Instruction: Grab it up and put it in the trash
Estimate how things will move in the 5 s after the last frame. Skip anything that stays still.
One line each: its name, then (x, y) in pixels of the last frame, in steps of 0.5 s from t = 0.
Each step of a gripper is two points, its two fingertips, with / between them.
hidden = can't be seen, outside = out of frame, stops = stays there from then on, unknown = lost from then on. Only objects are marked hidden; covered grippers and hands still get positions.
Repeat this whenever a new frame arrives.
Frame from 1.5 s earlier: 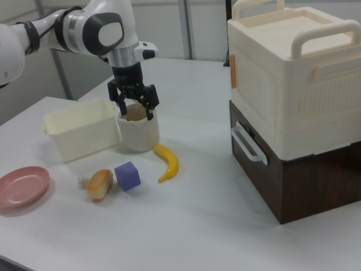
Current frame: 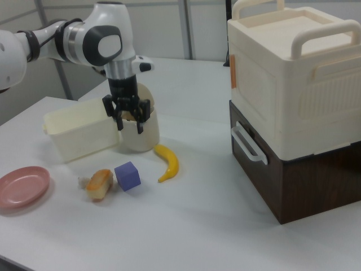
gripper: (142, 134)/(123, 131) (121, 148)/(102, 146) (104, 158)/(84, 157) (80, 167)/(61, 167) (84, 174)/(66, 174) (92, 178)/(75, 178) (92, 183)/(82, 183) (93, 157)/(83, 157) (103, 148)/(92, 149) (91, 170)/(79, 171) (84, 185)/(72, 186)

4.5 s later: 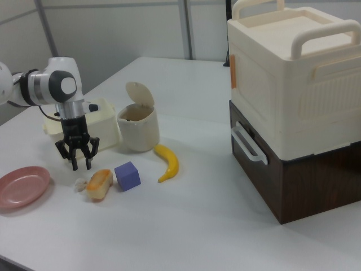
crumpled white paper ball: (81, 185) (80, 185) (81, 185) (82, 184) (87, 172) (92, 161) (108, 138) (125, 114) hidden hidden hidden
gripper: (91, 170)/(78, 171) (84, 185)/(72, 186) (87, 187)/(74, 188) (90, 184)/(77, 186) (90, 185)/(83, 186) (98, 162)/(92, 163) (116, 119)/(111, 120) (134, 109)/(129, 108) (140, 103)/(125, 101) (136, 106)/(118, 104) (153, 111)/(131, 106)

